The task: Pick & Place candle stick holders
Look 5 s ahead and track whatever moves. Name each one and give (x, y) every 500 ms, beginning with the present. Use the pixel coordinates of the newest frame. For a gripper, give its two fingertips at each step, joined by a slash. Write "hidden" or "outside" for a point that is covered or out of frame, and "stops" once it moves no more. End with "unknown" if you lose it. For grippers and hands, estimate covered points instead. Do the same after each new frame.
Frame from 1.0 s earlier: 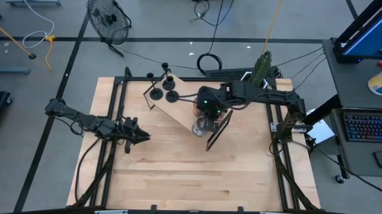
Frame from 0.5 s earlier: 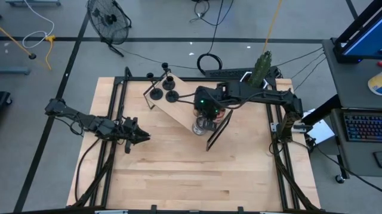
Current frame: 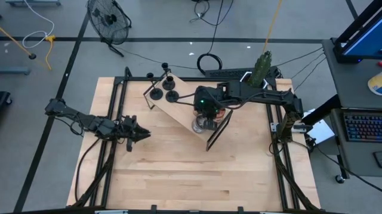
robot's left gripper: (151, 133)/(151, 136) (151, 132)/(151, 135) (151, 132)/(151, 135) (151, 132)/(151, 135) (151, 131)/(150, 135) (149, 135)/(148, 139) (147, 132)/(146, 135) (146, 136)/(145, 140) (146, 136)/(145, 140) (145, 140)/(144, 144) (145, 140)/(144, 144)
robot's right gripper: (203, 114)/(203, 114) (203, 113)/(203, 111) (198, 114)/(198, 112) (201, 115)/(201, 115) (220, 117)/(220, 117) (236, 122)/(236, 122) (243, 125)/(243, 125) (241, 132)/(241, 132) (245, 121)/(245, 121) (240, 130)/(240, 130) (239, 133)/(239, 133)

